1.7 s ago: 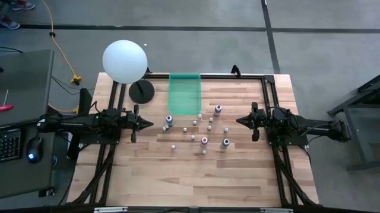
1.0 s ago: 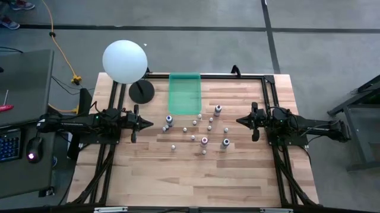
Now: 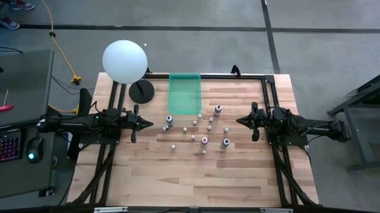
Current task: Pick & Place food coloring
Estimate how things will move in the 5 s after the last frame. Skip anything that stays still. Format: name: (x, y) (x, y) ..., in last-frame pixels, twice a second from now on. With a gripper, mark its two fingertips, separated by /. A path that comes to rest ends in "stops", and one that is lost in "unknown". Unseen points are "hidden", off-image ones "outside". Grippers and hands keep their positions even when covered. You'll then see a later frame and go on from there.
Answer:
robot's right gripper: (236, 121)/(236, 121) (236, 121)/(236, 121) (238, 115)/(238, 115) (237, 107)/(238, 103) (227, 109)/(229, 104) (219, 112)/(223, 105) (219, 115)/(223, 109) (217, 113)/(222, 108) (216, 110)/(221, 104) (211, 111)/(216, 106) (213, 110)/(217, 106)

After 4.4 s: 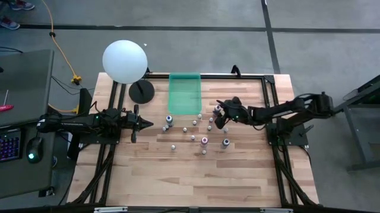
purple food coloring bottle: (217, 111) (217, 111) (217, 109) (215, 106) (212, 96) (205, 81) (195, 73) (182, 67) hidden hidden hidden
robot's right gripper: (212, 111)/(217, 106) (212, 111)/(217, 106) (213, 109)/(217, 105) (212, 108)/(216, 105) (208, 93)/(211, 90) (202, 79)/(205, 75) (190, 70)/(193, 67) (176, 61)/(179, 58) (172, 68)/(175, 65) (172, 73)/(175, 71) (172, 73)/(176, 71)

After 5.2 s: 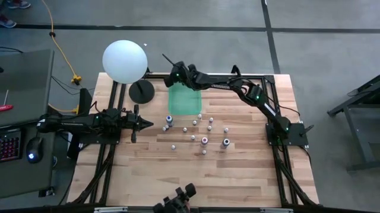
robot's right gripper: (172, 71)/(176, 70) (172, 71)/(176, 70) (172, 74)/(176, 73) (170, 75)/(174, 73) (170, 76)/(174, 74) (172, 71)/(176, 69) (182, 61)/(186, 57) (209, 77)/(212, 72) (223, 105)/(225, 100) (230, 131)/(231, 125) (227, 144)/(228, 139)

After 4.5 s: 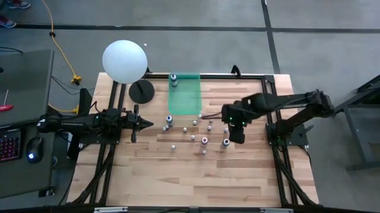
dark blue food coloring bottle: (225, 144) (225, 144) (225, 144) (225, 144) (225, 144) (225, 144) (225, 142) (226, 139) (223, 117) (206, 82) hidden
robot's right gripper: (230, 131)/(231, 125) (227, 144)/(228, 139) (226, 143)/(226, 135) (226, 146)/(226, 138) (226, 147)/(226, 139) (226, 146)/(226, 140) (226, 146)/(226, 141) (227, 144)/(228, 140) (229, 117)/(230, 113) (215, 78)/(217, 74) (188, 68)/(191, 65)

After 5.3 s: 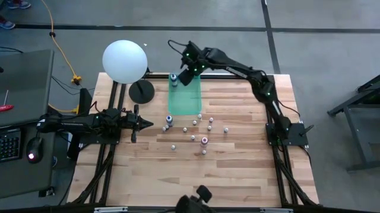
robot's right gripper: (185, 77)/(188, 74) (183, 77)/(186, 75) (185, 75)/(187, 72) (184, 78)/(186, 76) (183, 79)/(186, 77) (182, 79)/(185, 76) (183, 79)/(186, 76) (182, 78)/(185, 76) (184, 74)/(187, 71) (196, 77)/(199, 73) (205, 102)/(205, 98)

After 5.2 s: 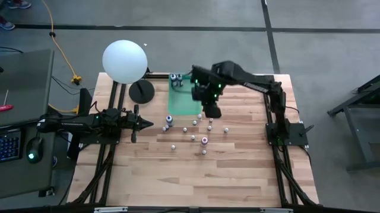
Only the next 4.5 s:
robot's right gripper: (205, 113)/(204, 107) (208, 133)/(208, 127) (207, 138)/(210, 132) (206, 144)/(209, 137) (205, 144)/(207, 136) (203, 144)/(205, 136) (203, 144)/(205, 136) (203, 142)/(204, 138) stops

